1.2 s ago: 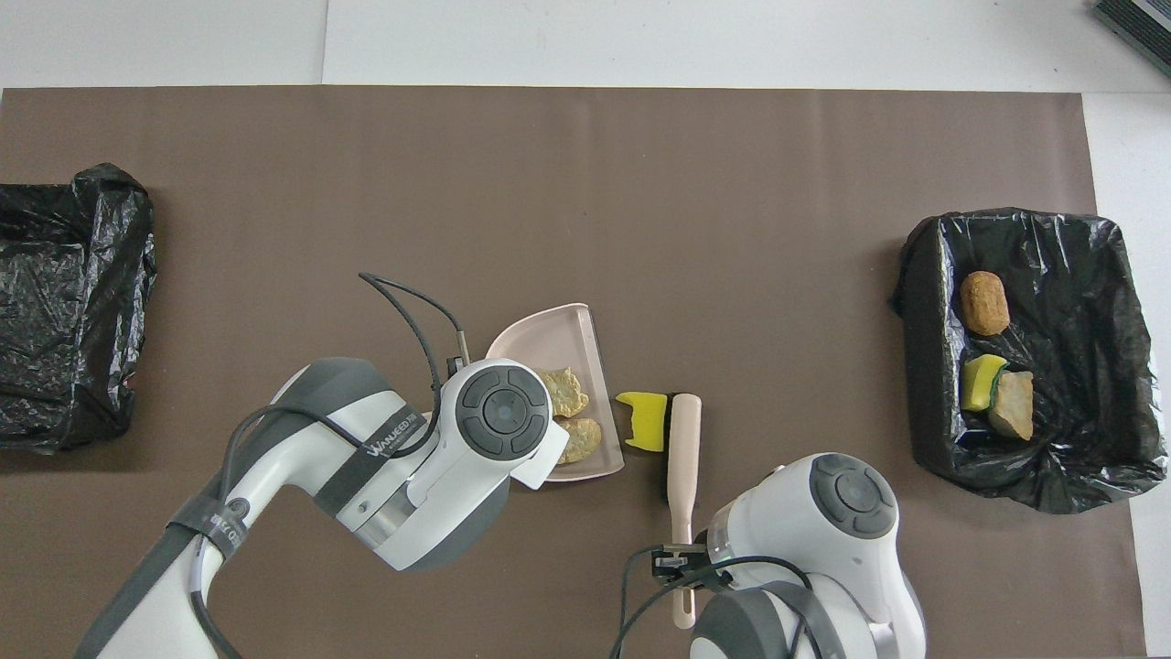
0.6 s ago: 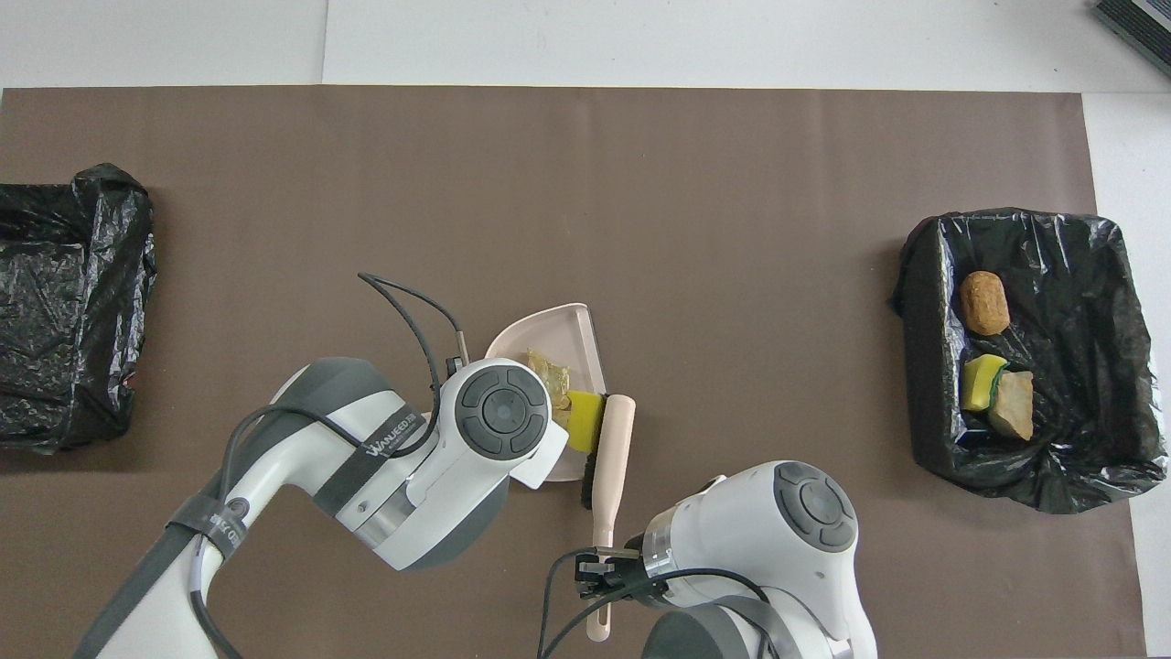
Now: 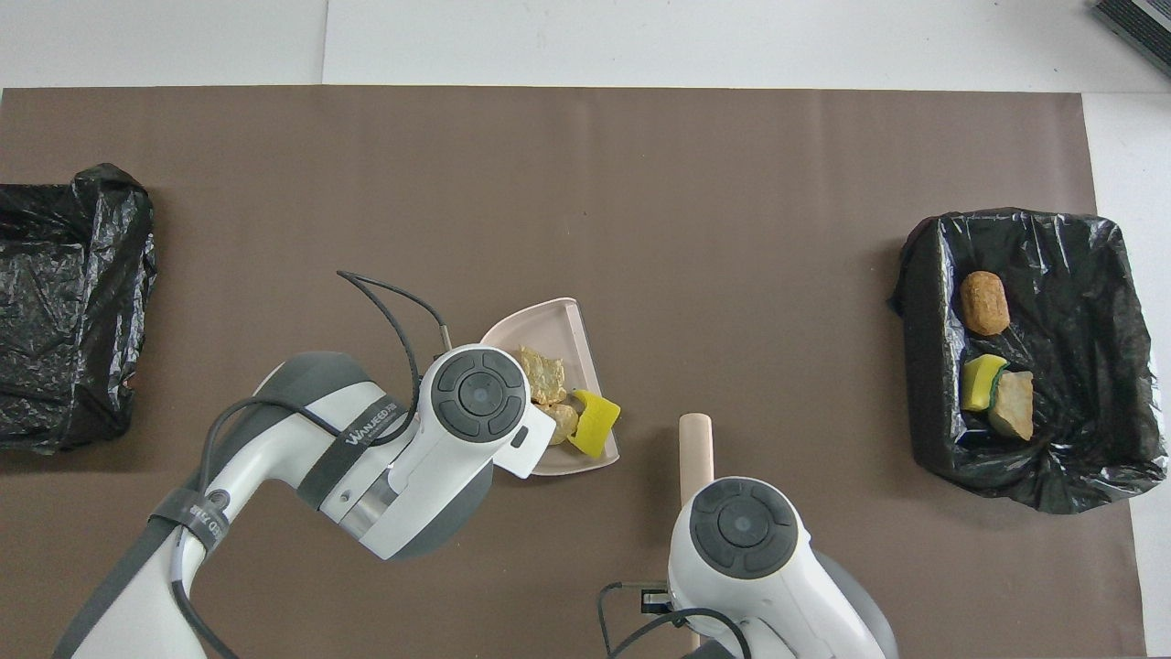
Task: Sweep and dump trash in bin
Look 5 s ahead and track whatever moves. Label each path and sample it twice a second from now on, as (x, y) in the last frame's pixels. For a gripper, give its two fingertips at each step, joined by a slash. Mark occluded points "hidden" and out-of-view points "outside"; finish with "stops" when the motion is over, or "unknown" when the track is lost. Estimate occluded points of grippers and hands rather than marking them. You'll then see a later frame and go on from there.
pale pink dustpan: (531, 395) (516, 379) (426, 334) (208, 325) (26, 334) (4, 351) hidden hidden hidden hidden (156, 236)
beige hand brush: (695, 524) (713, 538) (651, 527) (634, 547) (625, 557) stops
yellow-green sponge piece: (593, 423) (578, 414) (496, 376) (281, 368) (72, 366) (2, 349) (3, 377) (5, 384) (22, 405) stops
yellow-green sponge piece: hidden (494, 372) (401, 336) (178, 329) (2, 329) hidden hidden hidden (5, 306) stops
bread chunk: (542, 377) (531, 363) (448, 319) (223, 307) (31, 309) hidden hidden hidden (46, 313) stops
bread chunk: (553, 421) (534, 412) (448, 371) (225, 366) (31, 372) hidden hidden hidden (2, 366) (0, 381) (0, 381)
robot's left gripper: (458, 424)/(452, 401) (439, 404)/(435, 381) (332, 363)/(328, 338) (90, 365)/(86, 338) outside outside outside outside outside outside (56, 290)/(44, 264)
robot's right gripper: (716, 618)/(694, 617) (728, 638)/(705, 636) (658, 626)/(636, 624) (648, 638)/(627, 636) (639, 645)/(619, 645) (641, 644)/(615, 644) (657, 626)/(584, 625) (739, 605)/(656, 602) (799, 547)/(708, 543) (867, 491)/(771, 492) (1022, 426)/(920, 421)

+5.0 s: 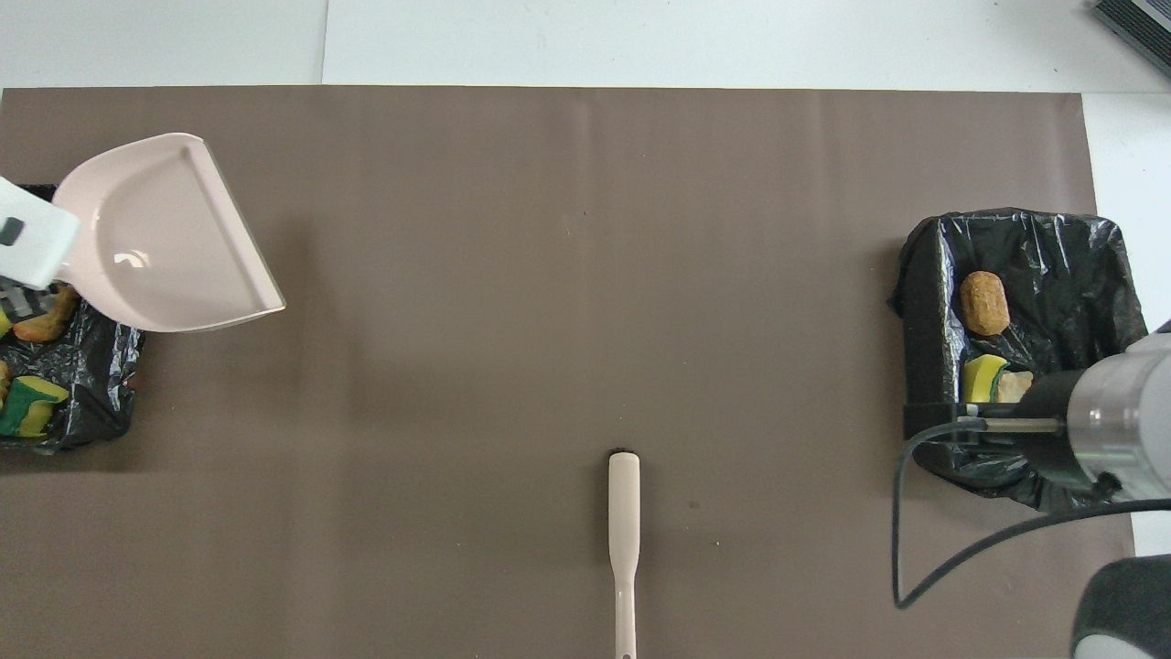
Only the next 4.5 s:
pale pink dustpan: (143, 236) (336, 234) (454, 239) (538, 263) (602, 284) (617, 286) stops
robot's left gripper: (36, 289)/(24, 263) (315, 300)/(295, 285) (453, 315)/(431, 308) (559, 338)/(536, 335) (616, 341)/(594, 340) (636, 329)/(587, 326) (598, 300)/(528, 302) (438, 308)/(356, 309) (265, 339)/(163, 332) (188, 349)/(78, 337)
robot's right gripper: (1013, 430)/(910, 424) (1120, 336)/(1016, 338) (1136, 333)/(1032, 332) (1139, 342)/(1035, 340) (1137, 345)/(1033, 343) (1138, 346)/(1035, 344) stops

